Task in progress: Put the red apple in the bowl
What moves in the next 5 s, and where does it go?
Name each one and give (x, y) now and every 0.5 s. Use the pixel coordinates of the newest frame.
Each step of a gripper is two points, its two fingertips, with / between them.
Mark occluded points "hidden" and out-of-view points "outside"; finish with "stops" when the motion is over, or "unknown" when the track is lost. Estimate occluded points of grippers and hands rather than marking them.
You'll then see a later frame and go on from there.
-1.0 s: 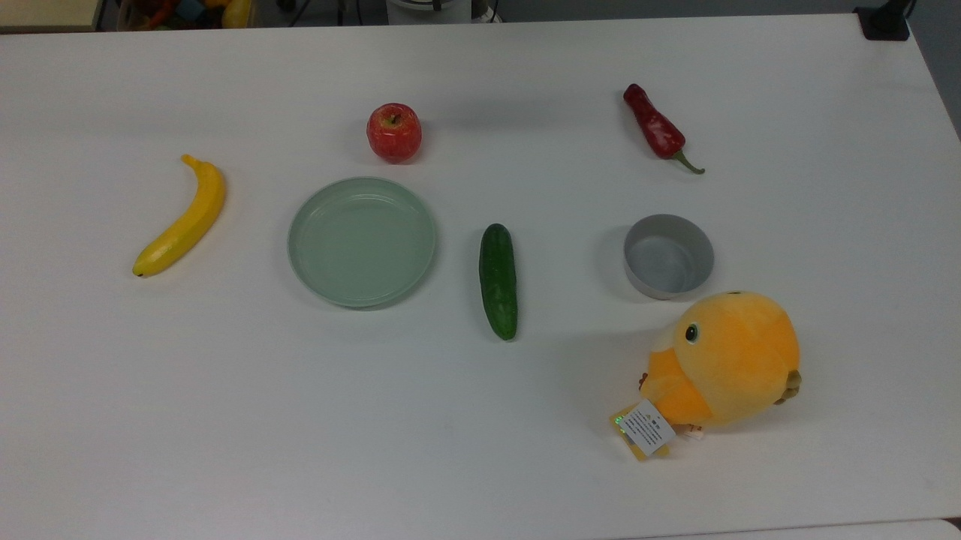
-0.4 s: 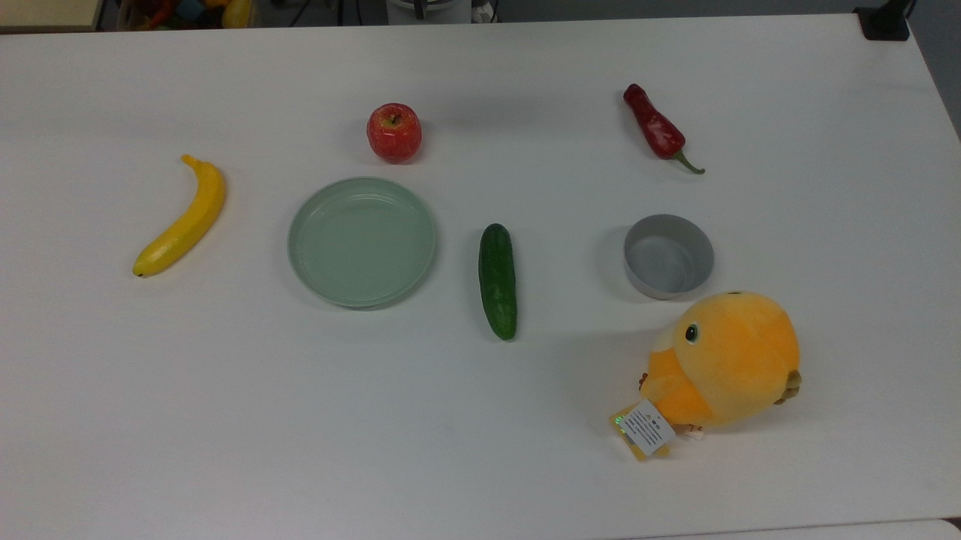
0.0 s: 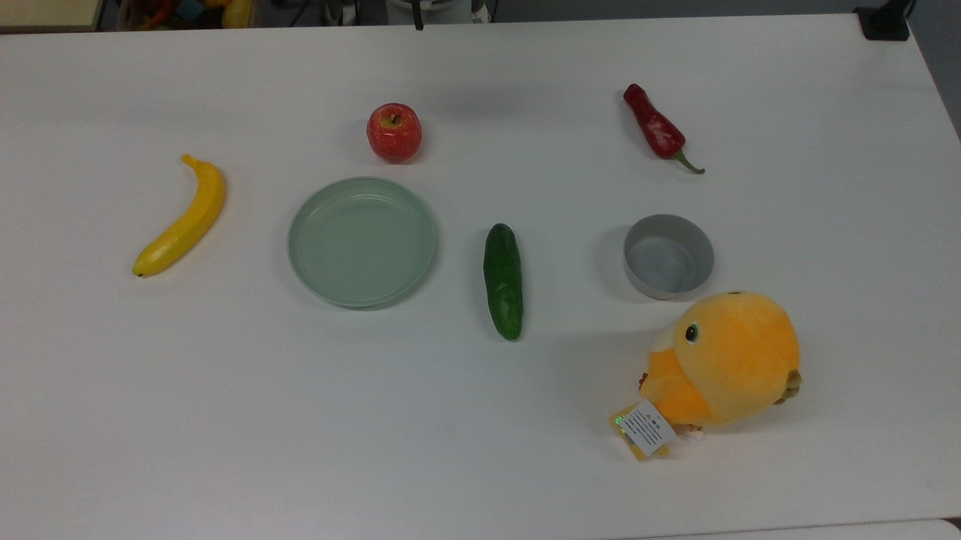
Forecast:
red apple: (393, 133) (393, 133) (393, 133) (393, 133) (393, 133) (393, 133) (396, 134) (401, 135) (408, 138) (467, 146) (557, 191)
gripper: (338, 18)/(414, 27) (336, 35)/(405, 44) (346, 56)/(411, 61) (353, 92)/(415, 96) (354, 101)/(416, 105) (358, 110)/(420, 113) (366, 117)/(427, 119) (378, 129)/(425, 130) (382, 133)/(428, 132) (438, 144)/(489, 139) (532, 194)/(584, 184)

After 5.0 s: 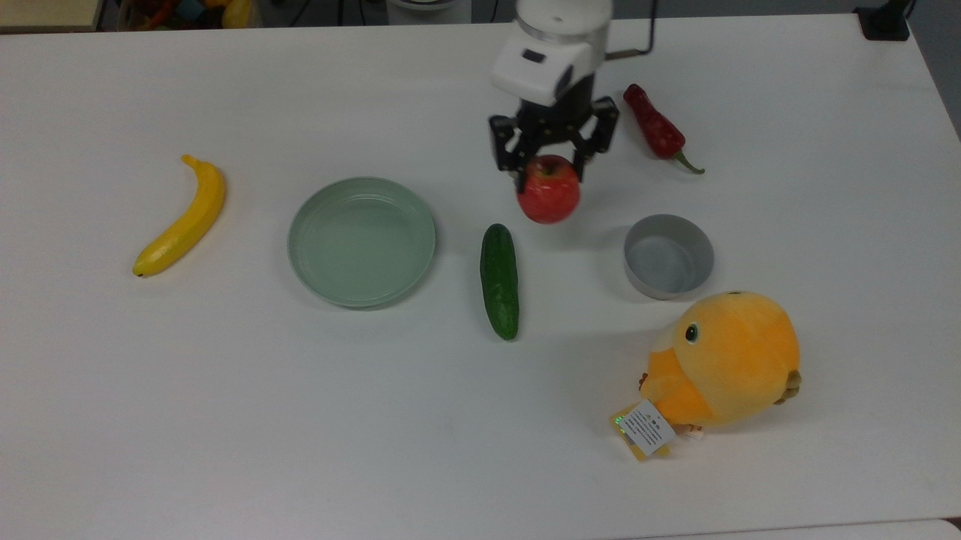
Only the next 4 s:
red apple: (548, 189) (641, 214) (681, 243) (681, 258) (673, 255) stops
gripper: (523, 189)/(575, 180) (614, 212)/(666, 204) (658, 243)/(710, 233) (661, 239)/(729, 226) (654, 230)/(725, 219) (554, 120)/(629, 117) (428, 56)/(508, 60) (376, 54)/(456, 64) (386, 57)/(466, 65)

